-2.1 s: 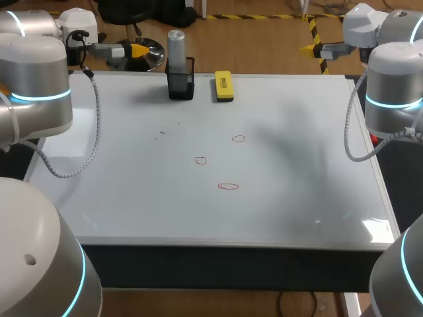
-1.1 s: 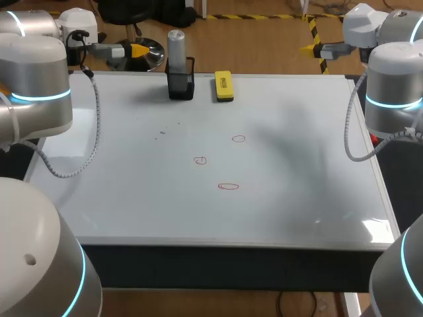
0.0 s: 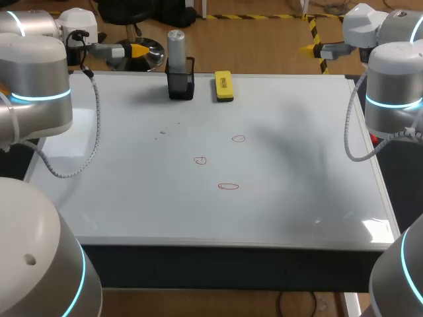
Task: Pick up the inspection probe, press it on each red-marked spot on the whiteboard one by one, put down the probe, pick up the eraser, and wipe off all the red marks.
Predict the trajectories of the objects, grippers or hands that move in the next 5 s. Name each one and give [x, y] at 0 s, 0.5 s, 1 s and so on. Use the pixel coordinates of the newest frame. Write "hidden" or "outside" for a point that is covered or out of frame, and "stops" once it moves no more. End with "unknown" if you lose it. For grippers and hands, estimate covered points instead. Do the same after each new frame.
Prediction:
robot's left gripper: [124, 42] [132, 41] [155, 32] [167, 34] [178, 39] [184, 45] [185, 44] [188, 48] stops

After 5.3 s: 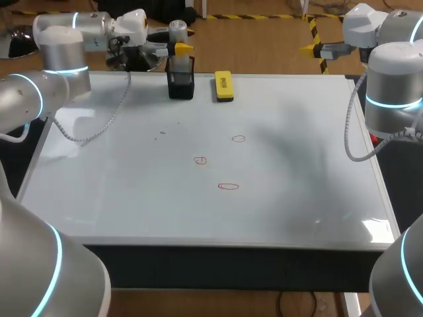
silver cylindrical probe: [180, 52] [179, 45] [178, 35] [165, 28] [148, 29] [132, 42] [119, 53] stops
robot's left gripper: [189, 39] [187, 30] [188, 21] [182, 8] [152, 11] [133, 27] [126, 37] stops
robot's right gripper: [320, 36] [320, 36] [320, 36] [320, 36] [320, 36] [320, 36] [320, 36] [320, 36] [313, 36] [287, 26] [262, 29]

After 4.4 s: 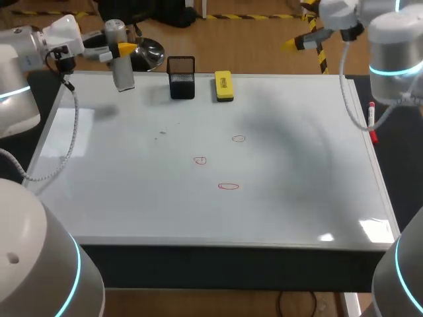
robot's right gripper: [292, 27] [265, 27] [258, 35] [260, 34] [256, 41] [238, 58] [235, 73] [237, 77] [240, 75] [239, 75] [228, 79]

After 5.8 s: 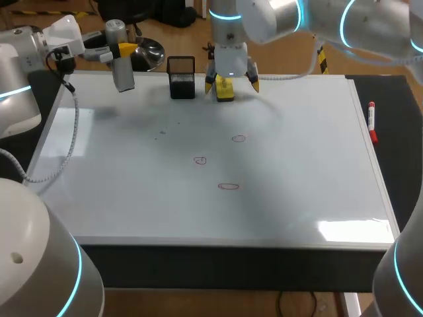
yellow whiteboard eraser: [224, 87] [224, 87] [224, 87] [225, 87] [229, 86] [240, 85] [257, 89] [274, 94] [290, 99] [306, 105] [318, 105]
robot's right gripper: [233, 92] [235, 87] [229, 83] [227, 85] [229, 85] [242, 80] [260, 80] [278, 91] [293, 100] [311, 105] [323, 103]

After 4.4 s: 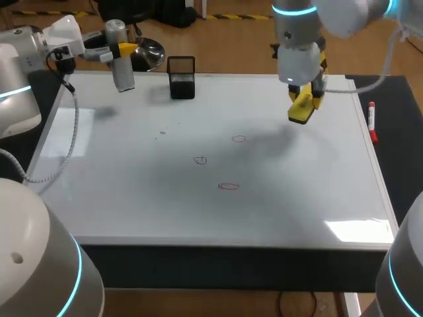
silver cylindrical probe: [120, 55] [120, 55] [120, 55] [120, 55] [120, 55] [120, 55] [145, 67] [163, 88] [182, 110] [194, 127] [195, 130]
yellow whiteboard eraser: [303, 104] [317, 106] [322, 99] [320, 95] stops
robot's left gripper: [127, 38] [127, 38] [127, 38] [127, 38] [127, 38] [127, 38] [151, 48] [180, 74] [195, 97] [203, 111] [206, 117]
robot's right gripper: [308, 103] [321, 104] [326, 98] [323, 93] stops

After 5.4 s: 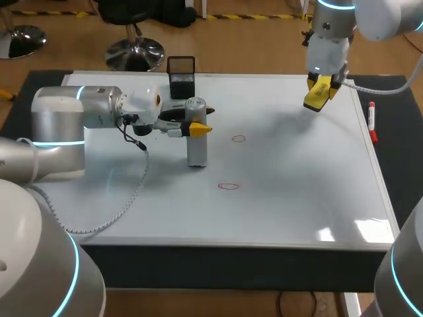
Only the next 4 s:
silver cylindrical probe: [196, 132] [196, 127] [179, 105] [146, 81] [126, 69] [122, 67] stops
yellow whiteboard eraser: [319, 93] [319, 93] [319, 93] [319, 93] [319, 93] [318, 93] [310, 94] [277, 101] [244, 109]
robot's left gripper: [207, 118] [206, 112] [189, 90] [154, 61] [129, 50] stops
robot's right gripper: [323, 92] [323, 92] [323, 92] [323, 92] [323, 92] [323, 92] [316, 92] [284, 93] [245, 105]

